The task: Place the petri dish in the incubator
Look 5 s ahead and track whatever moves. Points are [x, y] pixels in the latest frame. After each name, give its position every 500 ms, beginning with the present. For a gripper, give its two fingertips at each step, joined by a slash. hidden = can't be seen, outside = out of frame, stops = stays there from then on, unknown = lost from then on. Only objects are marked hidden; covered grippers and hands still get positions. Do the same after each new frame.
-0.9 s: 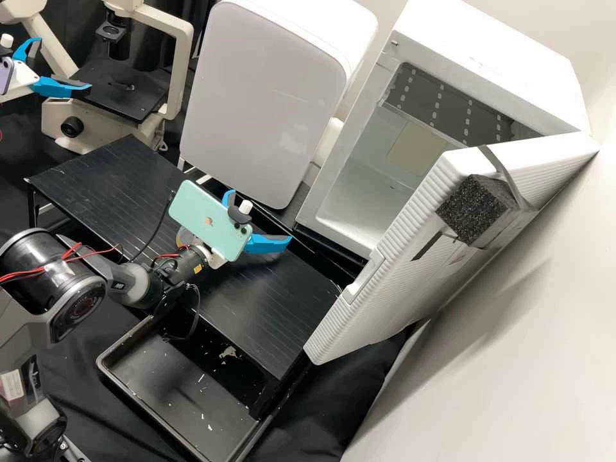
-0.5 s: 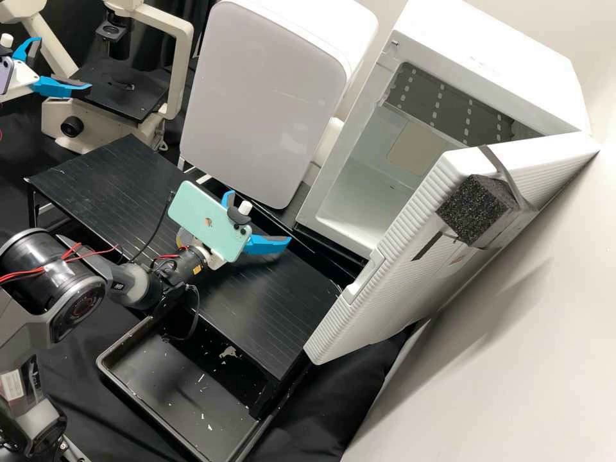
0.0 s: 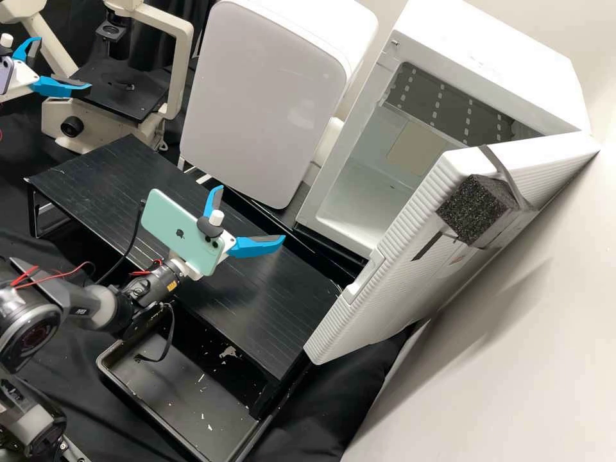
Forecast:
clear petri dish: hidden [202, 241] [202, 241] [202, 241] [202, 241] [202, 241] [202, 240] [203, 239] [205, 239] [221, 244] [293, 253]
right gripper with blue fingers: [222, 186]/[285, 236] [190, 209]/[254, 257] [190, 206]/[256, 259] [181, 208]/[247, 259] [175, 210]/[241, 257] [178, 210]/[244, 256] [181, 210]/[245, 254] [184, 209]/[242, 246] [187, 209]/[241, 244] [204, 213]/[256, 252] [282, 220]/[325, 266]

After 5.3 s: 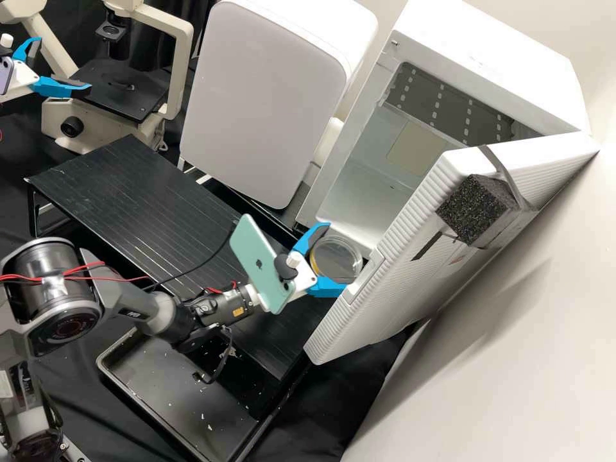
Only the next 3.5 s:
clear petri dish: [336, 258] [376, 240] [392, 234] [382, 226] stops
right gripper with blue fingers: [329, 224]/[366, 274] [373, 209]/[404, 254] [390, 205]/[419, 247] [370, 192]/[412, 232] [366, 194]/[409, 236] [363, 196]/[406, 241] [357, 199]/[400, 249] [339, 205]/[380, 271]

